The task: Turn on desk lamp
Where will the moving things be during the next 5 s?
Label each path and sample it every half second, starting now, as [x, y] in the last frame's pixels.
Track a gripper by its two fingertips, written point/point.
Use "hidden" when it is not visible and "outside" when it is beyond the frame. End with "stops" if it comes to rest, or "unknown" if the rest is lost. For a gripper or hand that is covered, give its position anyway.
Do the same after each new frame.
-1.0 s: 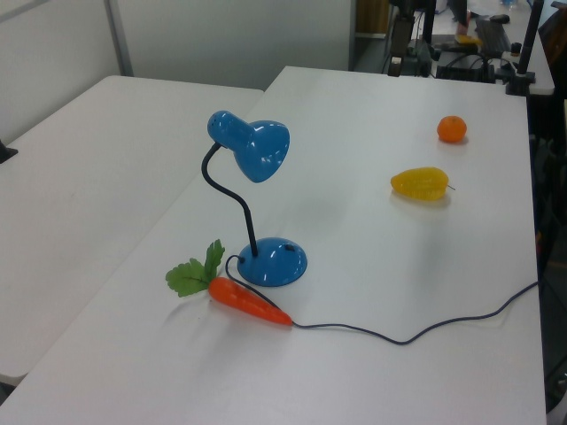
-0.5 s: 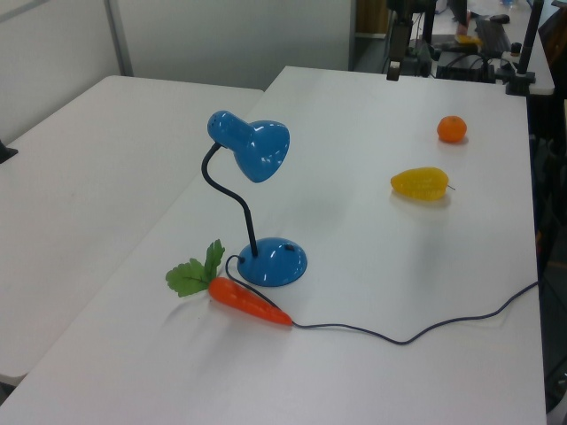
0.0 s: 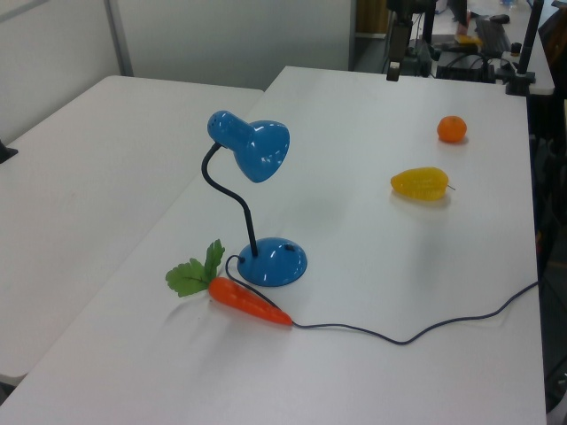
gripper: [396, 68]/[392, 81] [394, 74]/[391, 83] [383, 83]/[382, 83] [382, 87]/[382, 87] [359, 115]/[359, 116] [336, 147]/[336, 147] [318, 181]/[318, 182] [299, 206]/[299, 206] [293, 225]/[293, 225] [286, 238]/[286, 238] [284, 244]/[284, 245]

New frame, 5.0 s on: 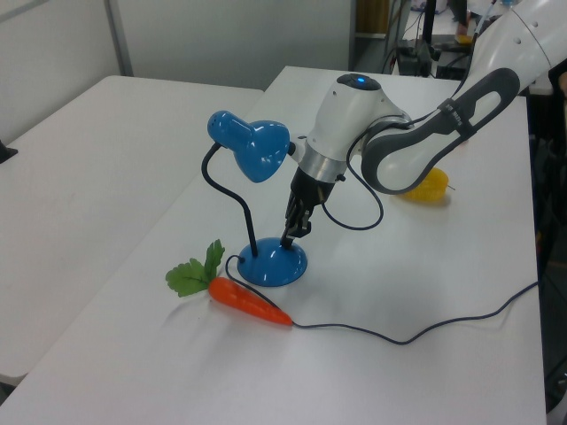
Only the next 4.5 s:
gripper: [284, 244]/[284, 245] [284, 244]/[284, 245] [284, 245]/[284, 245] [284, 246]/[284, 246] [285, 243]/[285, 244] [308, 219]/[309, 219] [345, 175]/[346, 187] [385, 121]/[381, 138] [413, 77]/[402, 91] [405, 61]/[398, 74]

